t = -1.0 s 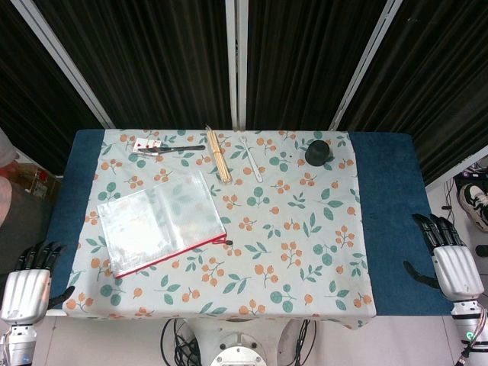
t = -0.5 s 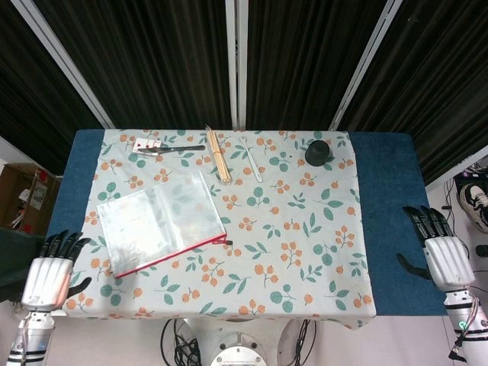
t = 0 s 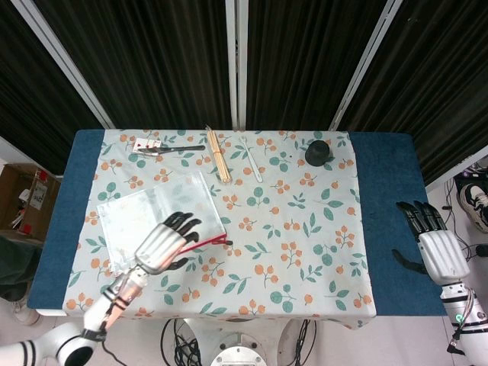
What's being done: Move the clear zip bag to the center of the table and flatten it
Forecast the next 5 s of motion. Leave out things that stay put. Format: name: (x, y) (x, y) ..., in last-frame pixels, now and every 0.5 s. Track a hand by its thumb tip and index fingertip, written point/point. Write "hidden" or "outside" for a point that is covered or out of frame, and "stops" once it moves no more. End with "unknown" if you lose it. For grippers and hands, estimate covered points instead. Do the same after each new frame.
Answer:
clear zip bag with red zipper: (159, 222) (159, 222) (159, 222) (159, 221) (157, 221) (155, 222) (153, 224) (152, 224) (151, 224) (154, 223) (168, 214)
left robot hand: (188, 259)/(201, 221) (214, 252)/(228, 227) (217, 248)/(227, 228) (219, 241)/(225, 226) (214, 232)/(218, 219) (197, 233)/(197, 222) (187, 236)/(186, 225) (183, 236)/(182, 224) (181, 234)/(179, 223) (173, 234)/(171, 224) (171, 239)/(170, 228)
right robot hand: (393, 250)/(396, 203) (391, 248)/(394, 201) (393, 248)/(397, 201) (391, 247)/(393, 200) (380, 244)/(379, 197) (318, 234)/(299, 194) (242, 234)/(220, 211) (206, 234)/(190, 218) (194, 232)/(185, 224) (186, 221)/(182, 219) (191, 211)/(188, 208)

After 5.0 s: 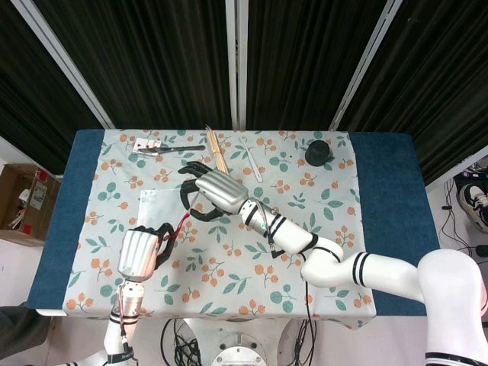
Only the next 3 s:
clear zip bag with red zipper: (168, 214) (191, 205) (200, 203) (204, 210) (215, 223) (225, 226) (225, 226)
left robot hand: (171, 239)/(170, 228) (150, 239)/(150, 229) (137, 239)/(135, 230) (130, 241)/(126, 217) (119, 239)/(110, 199) (95, 241)/(83, 199) (66, 258)/(55, 217)
right robot hand: (191, 211)/(188, 208) (208, 206)/(205, 202) (217, 204)/(214, 200) (225, 210)/(222, 206) (256, 236)/(248, 225) (315, 255)/(293, 212) (368, 234)/(368, 187)

